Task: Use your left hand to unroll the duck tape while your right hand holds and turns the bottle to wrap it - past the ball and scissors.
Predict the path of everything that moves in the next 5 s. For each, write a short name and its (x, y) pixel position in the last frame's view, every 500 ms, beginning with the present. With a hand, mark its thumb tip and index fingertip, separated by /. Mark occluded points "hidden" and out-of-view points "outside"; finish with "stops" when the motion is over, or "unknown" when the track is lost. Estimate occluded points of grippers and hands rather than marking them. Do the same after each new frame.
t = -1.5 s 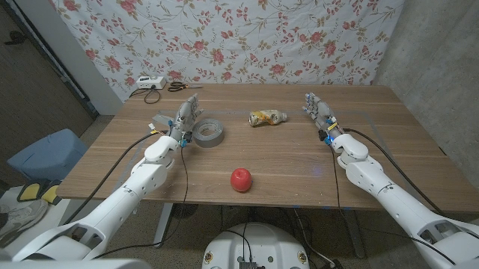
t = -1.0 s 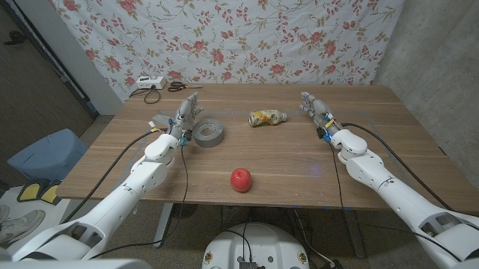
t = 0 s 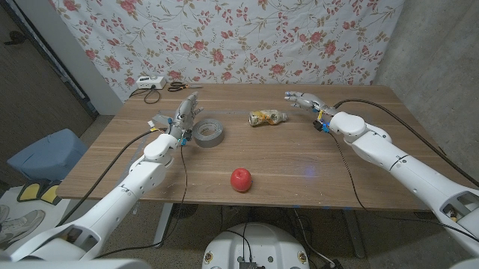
left robot hand: (203, 108)/(197, 92) (203, 109)/(197, 92) (203, 109)/(197, 92) (204, 109)/(198, 93) (203, 109)/(197, 92) (203, 109)/(197, 92) (204, 108)/(198, 90) (206, 107)/(201, 90) (208, 107)/(203, 89) stops
right robot hand: (292, 105)/(284, 95) (287, 108)/(280, 96) (282, 110)/(275, 97) (277, 112)/(271, 98) (275, 114)/(269, 101) (272, 118)/(265, 104) (270, 120)/(264, 108) (270, 121)/(265, 109) (271, 124)/(268, 109) stops

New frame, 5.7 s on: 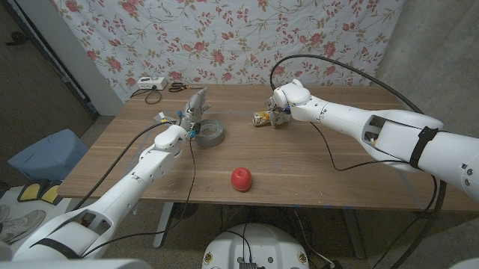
plastic bottle with yellow label: (272, 117) (274, 116) (272, 110) (272, 107) (272, 104) (272, 101) stops
left robot hand: (210, 106)/(207, 87) (213, 104)/(211, 86) (210, 105)/(217, 91) (208, 111)/(215, 98) (206, 117)/(210, 105) (204, 124)/(206, 113) (206, 127)/(205, 116) (209, 130)/(205, 119) (212, 133)/(205, 121) (216, 135)/(206, 123) (218, 137)/(208, 124)
right robot hand: (273, 126)/(266, 110) (272, 125)/(268, 108) (270, 122)/(270, 103) (270, 118)/(271, 100) (271, 115)/(272, 98) (272, 112)/(272, 95) stops

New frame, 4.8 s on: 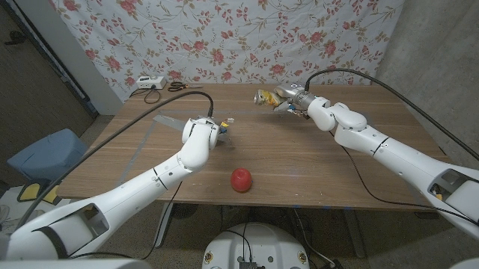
grey duct tape roll: (208, 133) (208, 133) (209, 133) (210, 132) (215, 129) (218, 106) (210, 83) (206, 63) (216, 55) (228, 49) (240, 45)
plastic bottle with yellow label: (273, 99) (274, 99) (274, 99) (273, 99) (272, 98) (271, 97) (272, 96) (272, 96) (267, 97) (262, 99) (258, 101)
left robot hand: (218, 137)/(207, 124) (219, 137)/(209, 124) (221, 135)/(209, 123) (222, 133)/(210, 123) (228, 128)/(216, 117) (231, 110)/(218, 96) (225, 87)/(210, 77) (221, 67)/(205, 60) (228, 55)/(213, 51) (240, 47)/(224, 45) (248, 44)/(234, 40)
right robot hand: (274, 110)/(274, 93) (275, 110)/(275, 93) (274, 110)/(275, 93) (274, 110)/(274, 93) (272, 109)/(273, 91) (272, 108)/(272, 90) (273, 108)/(274, 90) (272, 107)/(275, 90) (268, 109)/(270, 90) (263, 111)/(265, 92) (258, 113)/(261, 94)

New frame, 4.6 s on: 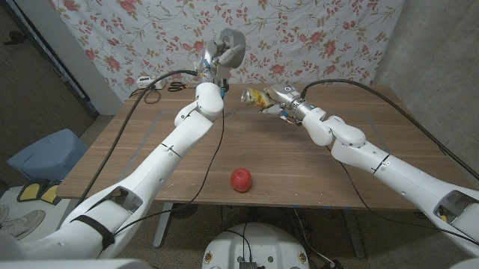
grey duct tape roll: (232, 49) (241, 45) (251, 41) (259, 37) (260, 37) (262, 37) (263, 37) (258, 39) (264, 43) (279, 50) (292, 57)
plastic bottle with yellow label: (260, 99) (257, 102) (253, 104) (251, 105) (251, 105) (251, 105) (251, 104) (251, 103) (251, 102) (252, 101) (254, 99)
left robot hand: (243, 46)/(227, 44) (249, 43)/(236, 39) (254, 39)/(245, 34) (260, 36)/(253, 30) (265, 35)/(255, 28) (270, 33)/(257, 27) (274, 33)/(257, 26) (268, 35)/(253, 27) (274, 41)/(259, 34) (288, 48)/(272, 41) (299, 54)/(284, 47)
right robot hand: (261, 111)/(263, 93) (258, 113)/(261, 95) (254, 116)/(258, 97) (251, 117)/(255, 99) (251, 117)/(255, 98) (250, 116)/(254, 98) (249, 116)/(254, 97) (249, 114)/(253, 95) (249, 113)/(253, 94) (250, 111)/(255, 93) (252, 108)/(257, 91)

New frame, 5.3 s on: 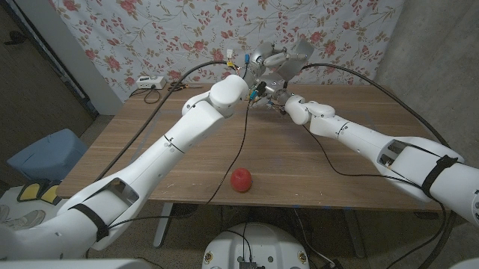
grey duct tape roll: (296, 61) (291, 72) (287, 83) (281, 79) (279, 81) (279, 94) (276, 102) (269, 106) (262, 107) (255, 104) (254, 99)
plastic bottle with yellow label: (256, 98) (259, 97) (261, 96) (262, 91) (264, 86) (266, 81) (270, 77) (277, 72) (283, 68) stops
left robot hand: (303, 57)/(287, 50) (298, 70)/(283, 63) (292, 83)/(280, 75) (289, 80)/(276, 72) (289, 83)/(274, 75) (290, 97)/(274, 87) (287, 108)/(271, 96) (277, 116)/(263, 101) (268, 118)/(256, 104) (260, 116)/(249, 104) (257, 113)/(248, 100)
right robot hand: (254, 107)/(259, 90) (257, 106)/(262, 89) (261, 105)/(265, 88) (263, 101)/(267, 84) (265, 95)/(269, 79) (269, 91)/(272, 74) (272, 86)/(277, 70) (275, 80)/(284, 65) (281, 76)/(291, 63) (283, 77)/(292, 65) (280, 71)/(288, 64)

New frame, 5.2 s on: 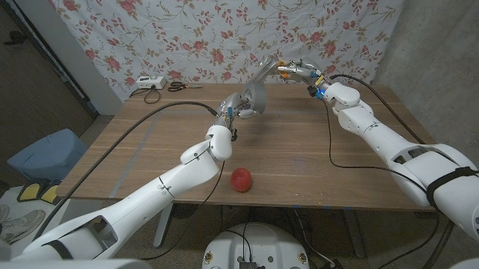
grey duct tape roll: (254, 98) (254, 96) (254, 97) (250, 100) (248, 89) (246, 79) (245, 75) (245, 78) (246, 81) (246, 89) (242, 97)
plastic bottle with yellow label: (280, 69) (275, 70) (273, 71) (270, 72) (272, 76) (273, 74) (272, 74) (272, 76) (272, 80) (274, 90) (270, 96)
left robot hand: (256, 112)/(248, 99) (257, 111)/(248, 97) (258, 111)/(249, 96) (255, 114)/(246, 98) (248, 103)/(244, 85) (243, 93)/(243, 74) (243, 89)/(242, 70) (244, 91)/(242, 72) (244, 94)/(243, 76) (245, 101)/(243, 83) (242, 109)/(242, 91)
right robot hand: (278, 69)/(287, 64) (275, 67)/(283, 72) (276, 65)/(276, 78) (274, 67)/(271, 82) (273, 74)/(274, 89) (273, 73)/(275, 88) (271, 74)/(274, 89) (271, 77)/(273, 90) (271, 82)/(271, 92) (272, 94)/(273, 98) (266, 101)/(270, 100)

